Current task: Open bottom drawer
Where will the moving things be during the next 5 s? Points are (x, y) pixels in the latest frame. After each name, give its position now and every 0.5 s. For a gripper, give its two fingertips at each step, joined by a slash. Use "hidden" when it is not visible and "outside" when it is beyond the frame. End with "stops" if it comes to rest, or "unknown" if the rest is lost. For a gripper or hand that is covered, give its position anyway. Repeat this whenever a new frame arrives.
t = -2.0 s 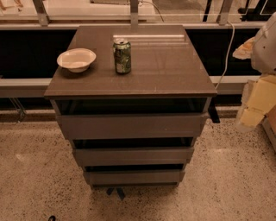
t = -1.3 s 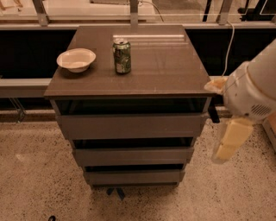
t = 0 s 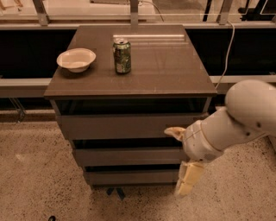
robot gripper: (165, 131)/(179, 196) (156, 152)/(166, 212) (157, 158)/(164, 215) (156, 159)/(161, 214) (154, 162)/(155, 212) (152, 165)/(149, 211) (150, 168)/(147, 212) (151, 171)/(149, 215) (155, 176)/(152, 218) (156, 178)/(153, 219) (153, 176)/(150, 217)

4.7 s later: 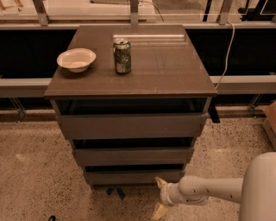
grey drawer: (134, 176) (134, 176) (134, 176) (134, 176) (134, 176) (134, 176) (134, 176) (134, 178) (134, 180) stops
robot gripper: (156, 178)/(153, 219) (152, 175)/(149, 215) (149, 171)/(146, 210) (146, 169)/(143, 205) (145, 167)/(141, 200) (145, 167)/(140, 195) (144, 168)/(141, 193) (142, 172)/(140, 197) (141, 176)/(140, 200) (141, 177)/(141, 205) (142, 173)/(143, 208)

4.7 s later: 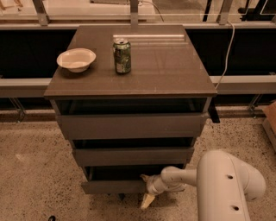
robot gripper: (141, 176)/(143, 208) (143, 172)/(143, 208) (144, 173)/(144, 206) (144, 175)/(145, 201) (144, 177)/(144, 192) (144, 179)/(144, 192) (143, 182)/(144, 193) (144, 182)/(145, 195) (145, 179)/(146, 202) (147, 175)/(148, 208) (147, 176)/(149, 212)

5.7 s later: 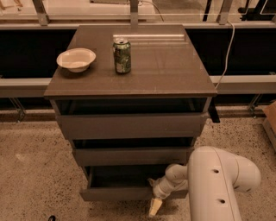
grey drawer: (135, 184) (135, 185) (135, 186) (135, 187) (135, 187) (135, 187) (135, 187) (135, 190) (135, 193) stops
robot gripper: (148, 180)/(151, 216) (147, 181)/(151, 218) (146, 182)/(152, 219) (146, 184)/(152, 219) (147, 186)/(154, 219) (148, 188)/(156, 219) (149, 190)/(154, 219) (149, 198)/(153, 219) (148, 204)/(154, 219) (147, 203)/(158, 219) (149, 197)/(163, 219)

